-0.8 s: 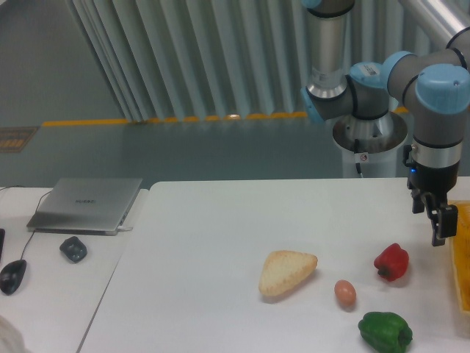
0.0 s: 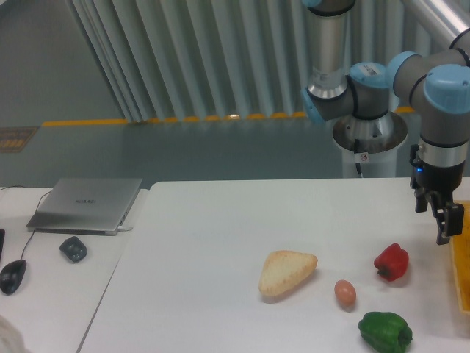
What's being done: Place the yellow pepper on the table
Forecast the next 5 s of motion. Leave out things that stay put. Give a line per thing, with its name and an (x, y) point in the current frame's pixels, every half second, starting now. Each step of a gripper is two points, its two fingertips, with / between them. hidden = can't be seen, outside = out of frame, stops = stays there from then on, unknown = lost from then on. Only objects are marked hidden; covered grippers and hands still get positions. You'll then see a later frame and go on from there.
yellow bell pepper: hidden hidden hidden hidden hidden hidden hidden hidden hidden (458, 263) (431, 277)
gripper: (444, 241)/(423, 212) outside/(448, 215) outside outside outside outside outside outside outside outside/(463, 251) (442, 278)/(423, 267)

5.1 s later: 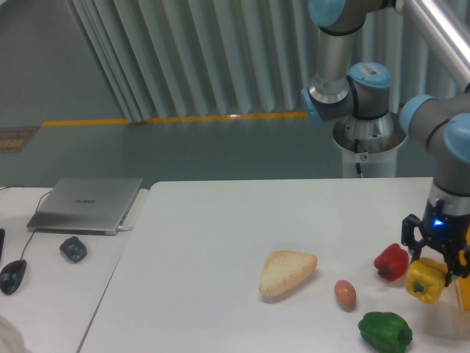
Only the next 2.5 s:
yellow bell pepper: (426, 280) (421, 292) (415, 297) (414, 300) (418, 301) (422, 302)
gripper: (439, 279)/(420, 268) (436, 290)/(417, 282) (429, 298)/(410, 289) (430, 297)/(410, 287) (444, 298)/(404, 276) (444, 287)/(406, 263)

